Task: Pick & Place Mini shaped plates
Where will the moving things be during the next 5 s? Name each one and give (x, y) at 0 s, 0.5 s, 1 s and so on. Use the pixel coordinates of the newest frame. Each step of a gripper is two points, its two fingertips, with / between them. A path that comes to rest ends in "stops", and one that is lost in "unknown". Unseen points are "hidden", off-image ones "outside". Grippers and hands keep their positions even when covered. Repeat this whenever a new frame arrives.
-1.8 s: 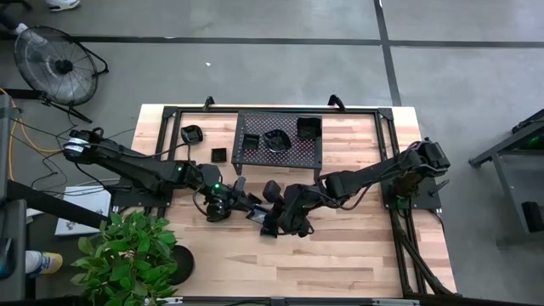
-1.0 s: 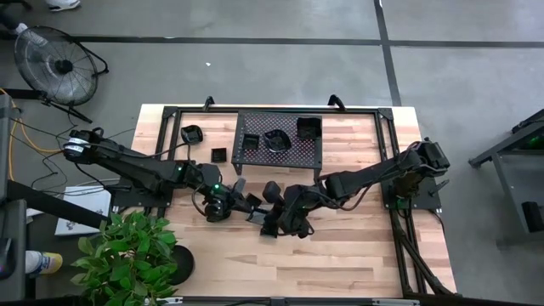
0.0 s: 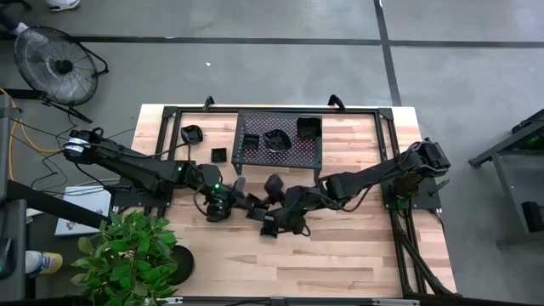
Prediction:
small black square plate: (258, 212) (259, 212) (259, 211) (265, 177) (253, 144) (252, 142) stops
robot's left gripper: (253, 208)/(253, 208) (253, 207)/(253, 207) (254, 206)/(254, 206) (257, 175)/(257, 175) (247, 148)/(247, 148) (242, 139)/(242, 139) (243, 140)/(243, 140) stops
robot's right gripper: (265, 211)/(259, 202) (266, 214)/(260, 204) (278, 209)/(273, 198) (302, 210)/(299, 197) stops

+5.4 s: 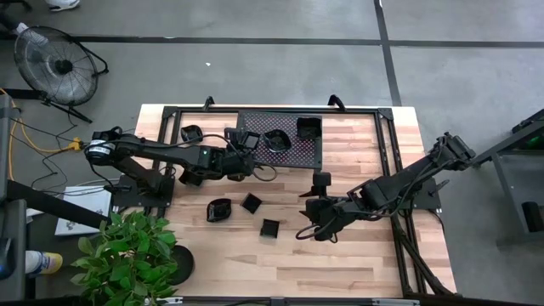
robot's left gripper: (246, 144)/(246, 144) (246, 143)/(246, 145) (247, 141)/(247, 146) (249, 142)/(248, 148) (239, 152)/(239, 159) (231, 185)/(230, 192) (230, 189)/(230, 196) stops
robot's right gripper: (300, 211)/(299, 197) (300, 211)/(299, 197) (300, 211)/(299, 197) (300, 213)/(300, 199) (305, 220)/(303, 206) (294, 242)/(289, 230) (287, 242)/(282, 233) (284, 236)/(276, 229) (283, 232)/(274, 227) (279, 231)/(271, 226) (278, 230)/(273, 227)

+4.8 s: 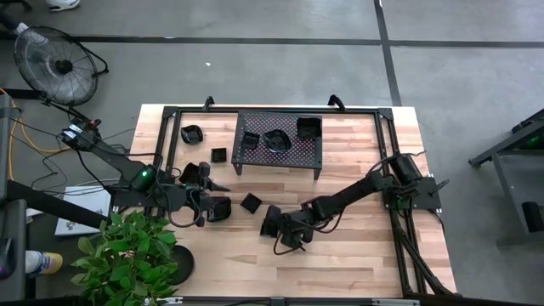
small black square plate: (269, 228) (269, 228) (269, 226) (269, 226) (269, 226) (268, 224) (265, 218) (262, 216) (261, 220) (259, 222) (258, 224)
robot's left gripper: (230, 189)/(230, 196) (230, 190)/(230, 196) (230, 190)/(230, 196) (230, 190)/(230, 196) (230, 190)/(230, 196) (230, 190)/(230, 196) (230, 190)/(230, 196) (237, 201)/(235, 204) (248, 210)/(246, 212) (249, 213)/(246, 215) (250, 220)/(247, 221)
robot's right gripper: (279, 231)/(272, 227) (277, 229)/(275, 228) (277, 229)/(276, 229) (277, 229)/(276, 229) (277, 229)/(276, 229) (275, 227)/(275, 227) (273, 221)/(273, 221) (270, 219)/(270, 219) (269, 223)/(269, 223) stops

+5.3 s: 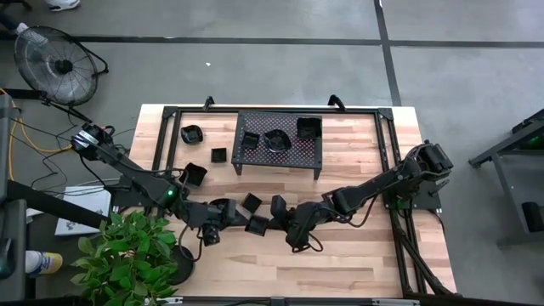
small black square plate: (257, 225) (256, 227) (256, 229) (255, 230) (256, 227) (257, 224) (259, 204) (254, 176) (250, 148) (249, 136) (251, 135)
robot's left gripper: (249, 221)/(247, 223) (249, 224)/(247, 225) (248, 227)/(248, 227) (247, 230)/(247, 230) (247, 230)/(247, 230) (249, 224)/(249, 224) (250, 206)/(250, 206) (246, 180)/(246, 180) (245, 149)/(245, 149) (243, 141)/(243, 141) (242, 141)/(242, 141)
robot's right gripper: (265, 227)/(265, 227) (265, 229)/(265, 229) (265, 230)/(265, 230) (264, 230)/(264, 230) (264, 229)/(263, 228) (266, 222)/(262, 218) (268, 202)/(266, 197) (282, 178)/(283, 172) (281, 168)/(285, 162) (274, 167)/(279, 160) (270, 168)/(275, 161)

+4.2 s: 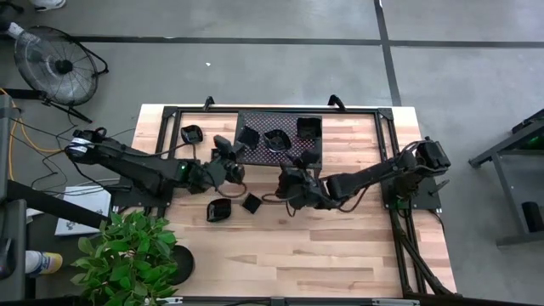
robot's left gripper: (244, 143)/(244, 143) (242, 143)/(242, 143) (247, 141)/(247, 141) (248, 142)/(248, 142) (248, 144)/(248, 144) (248, 144)/(248, 144) (248, 144)/(248, 145) (248, 143)/(248, 146) (250, 143)/(250, 146) (250, 146)/(250, 149) (250, 153)/(249, 161)
robot's right gripper: (280, 161)/(285, 154) (273, 169)/(277, 162) (269, 169)/(274, 161) (271, 171)/(274, 163) stops

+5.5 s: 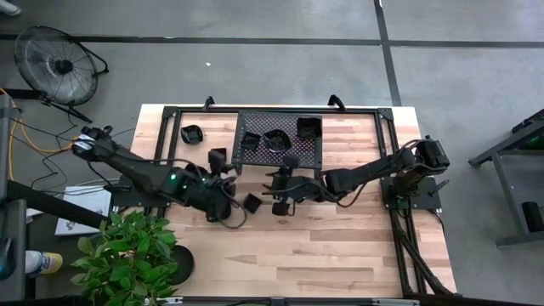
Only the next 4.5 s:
small black square plate: (252, 203) (252, 203) (252, 203) (252, 203) (252, 203) (252, 203) (251, 203) (250, 203) (247, 196) (244, 182)
robot's left gripper: (237, 164)/(237, 175) (226, 174)/(228, 183) (217, 175)/(221, 184) (215, 174)/(218, 184) (216, 176)/(218, 186) (216, 176)/(218, 187) (216, 178)/(219, 188) stops
robot's right gripper: (263, 184)/(265, 175) (265, 225)/(262, 217) (260, 219)/(256, 212) (259, 210)/(254, 204) (260, 210)/(255, 205) (259, 208)/(256, 205) (257, 204)/(257, 204) (256, 206)/(256, 206) (255, 203)/(255, 203) (251, 178)/(251, 178)

